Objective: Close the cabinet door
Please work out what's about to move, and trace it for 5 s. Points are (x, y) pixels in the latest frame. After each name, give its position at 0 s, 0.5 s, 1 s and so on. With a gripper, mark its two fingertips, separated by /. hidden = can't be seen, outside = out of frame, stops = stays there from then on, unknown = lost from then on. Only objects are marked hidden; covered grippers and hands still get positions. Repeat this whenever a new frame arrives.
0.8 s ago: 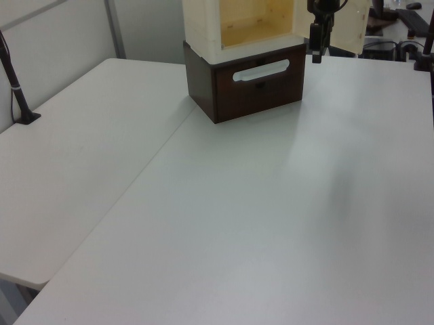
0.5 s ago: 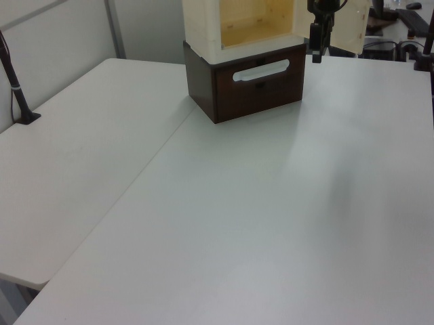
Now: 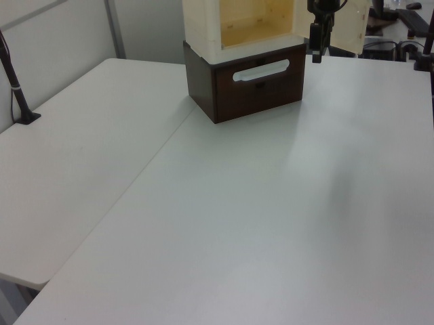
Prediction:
cream cabinet door with copper handle: (331, 20) (331, 20) (331, 20) (331, 20) (331, 20) (331, 20) (331, 20) (331, 20) (302, 28) (281, 25) (263, 21)
gripper: (325, 47)/(317, 63) (325, 51)/(318, 63) (320, 52)/(320, 52) (321, 21)/(321, 21) outside outside outside outside outside outside (280, 4)/(280, 4)

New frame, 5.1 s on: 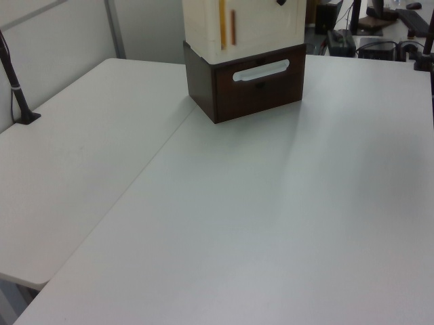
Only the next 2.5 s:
gripper: (279, 3)/(278, 3) outside (276, 18)/(276, 18) (293, 35)/(293, 35) (320, 41)/(320, 42) (326, 38)/(321, 46)

